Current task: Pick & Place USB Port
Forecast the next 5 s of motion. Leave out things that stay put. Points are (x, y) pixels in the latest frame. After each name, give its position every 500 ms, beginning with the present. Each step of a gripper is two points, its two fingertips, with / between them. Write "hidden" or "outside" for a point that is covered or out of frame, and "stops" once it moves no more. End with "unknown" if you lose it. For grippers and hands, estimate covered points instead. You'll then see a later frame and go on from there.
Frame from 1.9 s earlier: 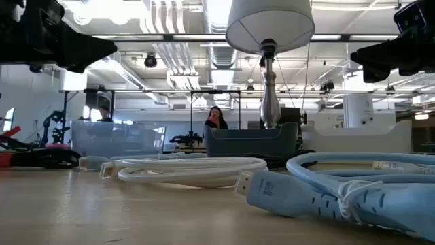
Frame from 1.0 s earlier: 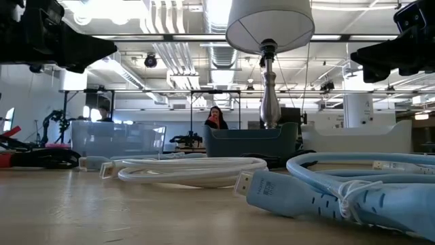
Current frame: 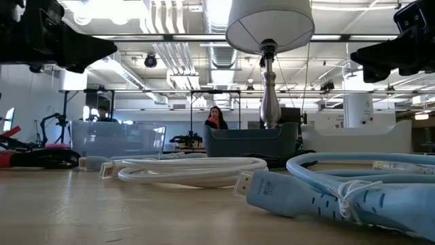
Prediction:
robot's left gripper: (115, 56)/(113, 54) (115, 56)/(113, 54) (115, 56)/(113, 54) (115, 56)/(113, 54) (115, 56)/(113, 54) (115, 57)/(113, 52) (126, 38)/(123, 28) (152, 69)/(151, 61) (174, 127)/(176, 127) (166, 157)/(171, 161) (164, 167)/(168, 171)
robot's right gripper: (357, 55)/(352, 57) (357, 55)/(352, 57) (356, 55)/(352, 57) (357, 55)/(352, 57) (356, 52)/(352, 57) (344, 28)/(343, 31) (329, 18)/(327, 26) (291, 40)/(291, 48) (268, 58)/(270, 63) (267, 68)/(269, 72) (268, 71)/(269, 74)

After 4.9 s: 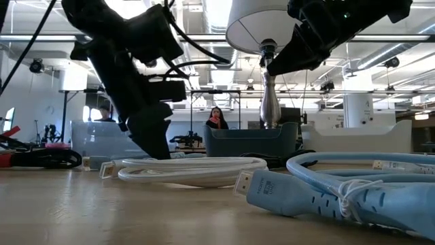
light blue coiled cable: (145, 161) (157, 144) (143, 131) (122, 119) (109, 117) (109, 130) (111, 139) stops
robot's left gripper: (163, 167)/(168, 172) (170, 155)/(170, 155) (167, 94)/(169, 94) (140, 95)/(141, 96) (123, 122)/(124, 123) (123, 122)/(126, 125) (141, 107)/(145, 110) (188, 82)/(190, 78) (179, 73)/(178, 66) (85, 87)/(69, 74) outside
robot's right gripper: (268, 71)/(269, 74) (268, 70)/(270, 74) (268, 71)/(270, 75) (268, 71)/(270, 75) (268, 71)/(270, 75) (268, 71)/(270, 75) (268, 71)/(270, 75) (276, 62)/(272, 71) stops

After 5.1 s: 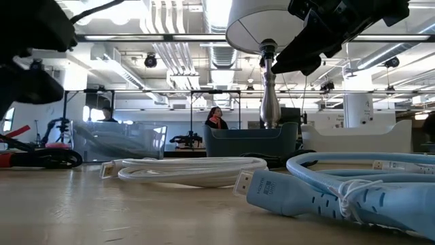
light blue coiled cable: hidden hidden hidden hidden (103, 90) (136, 82) (136, 81) (128, 110) (123, 130) (122, 136) (121, 137)
robot's left gripper: outside outside outside (53, 106)/(52, 106) (125, 55)/(125, 55) (143, 58)/(143, 58) (133, 58)/(134, 58) (125, 89)/(126, 90) (113, 113)/(115, 114) (105, 116)/(110, 120) (128, 94)/(134, 96)
robot's right gripper: (277, 62)/(273, 71) (277, 62)/(273, 71) (278, 64)/(274, 73) (281, 69)/(276, 78) stops

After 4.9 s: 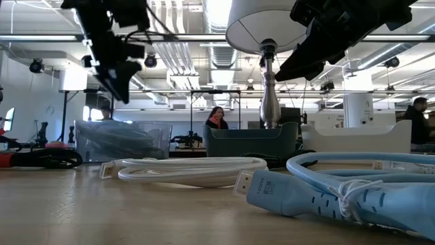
light blue coiled cable: (360, 191) (360, 191) (360, 190) (359, 189) (358, 185) (337, 162) (256, 129) (247, 126) (242, 125) (242, 125) (243, 117)
white coiled cable: (187, 171) (187, 171) (187, 171) (187, 171) (187, 171) (186, 171) (183, 171) (178, 169) (176, 169) (174, 169) (171, 168)
robot's left gripper: (120, 98)/(126, 101) (166, 90)/(170, 84) (166, 100)/(166, 92) (164, 104)/(163, 96) (163, 105)/(163, 97) (170, 97)/(171, 86) (183, 63)/(183, 45) (199, 101)/(201, 83) (221, 107)/(223, 88) (215, 121)/(215, 118) (214, 114)/(215, 112)
robot's right gripper: (281, 71)/(276, 79) (284, 67)/(279, 77) (309, 96)/(296, 105) (327, 151)/(309, 156) (333, 184)/(322, 183) (297, 131)/(297, 131) (240, 97)/(240, 97) (233, 96)/(233, 96) (233, 96)/(233, 96) (232, 97)/(232, 95) (242, 66)/(241, 62)

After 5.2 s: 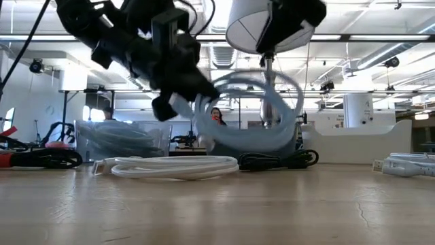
light blue coiled cable: (116, 142) (116, 142) (116, 142) (116, 142) (122, 143) (128, 144) stops
light blue coiled cable: (121, 137) (121, 137) (121, 137) (121, 137) (126, 139) (132, 140) stops
light blue coiled cable: (245, 112) (200, 65) (144, 87) (131, 111) (135, 114) (134, 121) (135, 126) (136, 128) stops
clear plastic bin: (123, 142) (123, 142) (123, 142) (123, 142) (127, 142) (133, 141) stops
robot's left gripper: (218, 100)/(218, 97) (183, 54)/(184, 51) (124, 69)/(125, 68) (122, 93)/(123, 92) (130, 90)/(130, 89) (117, 117)/(118, 116) (113, 125)/(117, 123) (118, 111)/(122, 108) (122, 100)/(126, 96) stops
robot's right gripper: (260, 51)/(260, 48) (283, 63)/(284, 61) (289, 84)/(288, 83) (286, 80)/(285, 79) (284, 79)/(283, 78) (284, 79)/(282, 77) (282, 78)/(281, 76) (280, 76)/(279, 75) (265, 77)/(265, 76) (262, 139)/(258, 137) (269, 168)/(264, 164)

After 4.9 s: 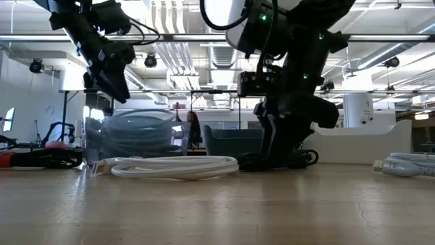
black bundled cable: (277, 160) (274, 137) (270, 120) (265, 127) (260, 134) (256, 140) hidden hidden hidden hidden hidden
black cable with red strap: (27, 159) (27, 159) (27, 159) (27, 159) (27, 159) (27, 159) (27, 159) (27, 159) (28, 159) (35, 159) (46, 158)
robot's left gripper: (123, 100)/(127, 97) (125, 99)/(129, 96) (126, 99)/(129, 96) (125, 103)/(129, 100) (124, 108)/(128, 105) (151, 78)/(151, 73) (125, 73)/(122, 69) (47, 118)/(44, 116) (10, 163)/(6, 163) (23, 167)/(20, 167) (72, 134)/(72, 134)
robot's right gripper: (268, 166)/(263, 163) (270, 166)/(269, 166) (240, 105)/(239, 105) (236, 105)/(236, 105) (239, 132)/(240, 132) (248, 145)/(250, 144) (230, 125)/(234, 123) (212, 100)/(215, 99) (214, 104)/(217, 103) (214, 103)/(217, 103) (206, 94)/(207, 96)

